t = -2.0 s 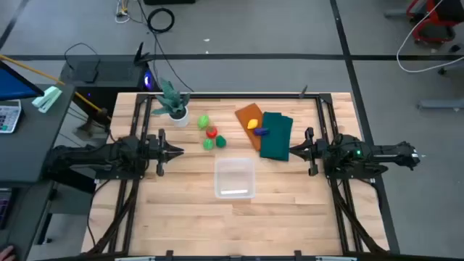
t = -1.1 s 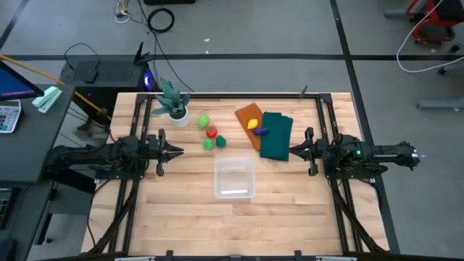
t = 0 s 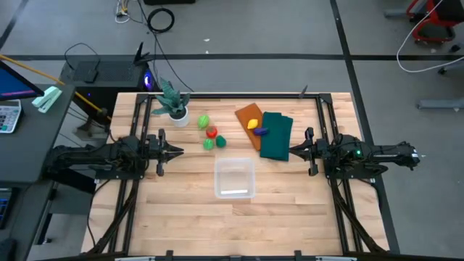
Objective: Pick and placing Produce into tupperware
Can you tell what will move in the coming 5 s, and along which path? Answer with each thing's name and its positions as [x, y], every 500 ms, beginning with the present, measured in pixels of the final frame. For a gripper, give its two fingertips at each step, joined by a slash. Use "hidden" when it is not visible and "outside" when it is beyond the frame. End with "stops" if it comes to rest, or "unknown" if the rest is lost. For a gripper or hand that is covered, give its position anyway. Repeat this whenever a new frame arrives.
robot's left gripper: [184, 151]/[184, 153] [184, 151]/[184, 153] [184, 150]/[184, 153] [184, 150]/[184, 153] [184, 150]/[184, 153] [184, 151]/[184, 153] [184, 151]/[184, 152] [184, 151]/[184, 152] [181, 139]/[181, 140] [178, 129]/[178, 130] [188, 124]/[189, 125]
robot's right gripper: [288, 150]/[288, 150] [288, 150]/[288, 150] [288, 150]/[288, 150] [288, 151]/[288, 151] [288, 150]/[288, 150] [288, 150]/[288, 150] [288, 150]/[288, 150] [289, 150]/[289, 150] [293, 137]/[293, 137] [295, 129]/[295, 129] [283, 119]/[283, 119]

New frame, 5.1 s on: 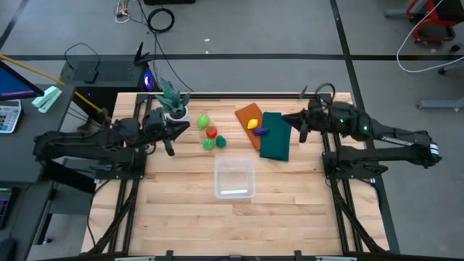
robot's left gripper: [190, 122]/[190, 124] [192, 116]/[192, 117] [194, 110]/[194, 111] [198, 112]/[198, 112] [202, 112]/[203, 113] stops
robot's right gripper: [282, 117]/[282, 117] [271, 107]/[271, 107] [260, 114]/[261, 111] [260, 130]/[260, 123] [263, 137]/[261, 129] [261, 140]/[259, 132] [260, 140]/[258, 131] [258, 138]/[257, 131] [259, 134]/[258, 129] [256, 132]/[256, 128] [257, 131]/[257, 128]

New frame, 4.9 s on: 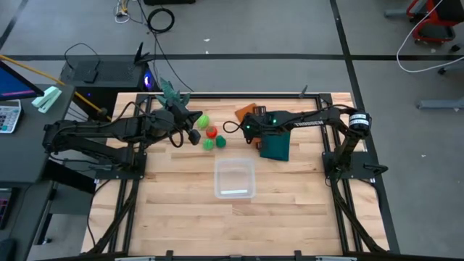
robot's right gripper: [255, 128]/[255, 126] [258, 133]/[259, 127] [261, 135]/[262, 125] [258, 135]/[260, 126] [256, 137]/[258, 130] [256, 135]/[257, 131] [256, 134]/[256, 129] [260, 154]/[260, 149] [256, 174]/[256, 169] [238, 173]/[237, 168] [235, 176]/[235, 171]

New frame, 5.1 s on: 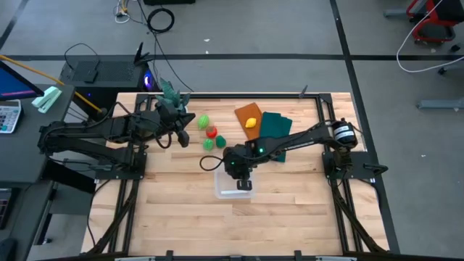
robot's right gripper: [235, 176]/[235, 172] [235, 179]/[235, 174] [235, 179]/[235, 175] [235, 179]/[235, 173] [236, 177]/[236, 170] [237, 174]/[237, 167] [247, 157]/[249, 150] [263, 141]/[265, 135] [268, 131]/[269, 124] [259, 124]/[259, 118] [254, 126]/[253, 120]

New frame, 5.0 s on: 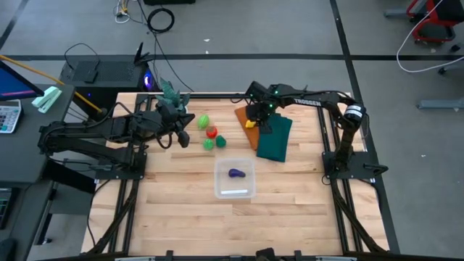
yellow toy lemon: [251, 123] [251, 123] [251, 123] [251, 123] [251, 123] [251, 125] [250, 129] [250, 133] [248, 152] [244, 173] [237, 179]
robot's right gripper: [254, 126]/[253, 120] [250, 121]/[248, 110] [250, 126]/[248, 116] [253, 129]/[251, 120] [253, 132]/[252, 124] [253, 130]/[252, 125] [253, 127]/[253, 121] [253, 131]/[253, 125] [250, 156]/[250, 149] [247, 180]/[247, 173] [238, 186]/[238, 179]

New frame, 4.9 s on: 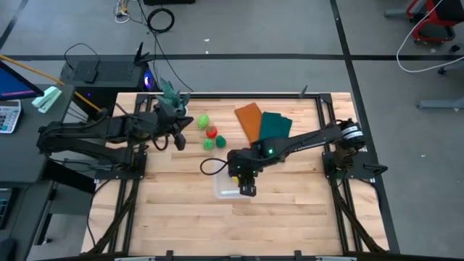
robot's left gripper: [193, 118]/[193, 119] [181, 119]/[181, 120] [180, 120]/[180, 121] [179, 120]/[180, 120] [179, 120]/[180, 120] [179, 120]/[180, 120] [179, 120]/[180, 121] [180, 121]/[180, 122] [197, 130]/[198, 133] [214, 136]/[217, 140] [215, 128]/[218, 130]
robot's right gripper: [239, 185]/[240, 177] [236, 184]/[237, 177] [238, 183]/[237, 176] [240, 182]/[239, 175] [242, 182]/[241, 175] [242, 182]/[240, 174] [243, 180]/[242, 171] [249, 167]/[251, 158] [261, 147]/[264, 138] [273, 138]/[276, 129] [288, 142]/[291, 133]

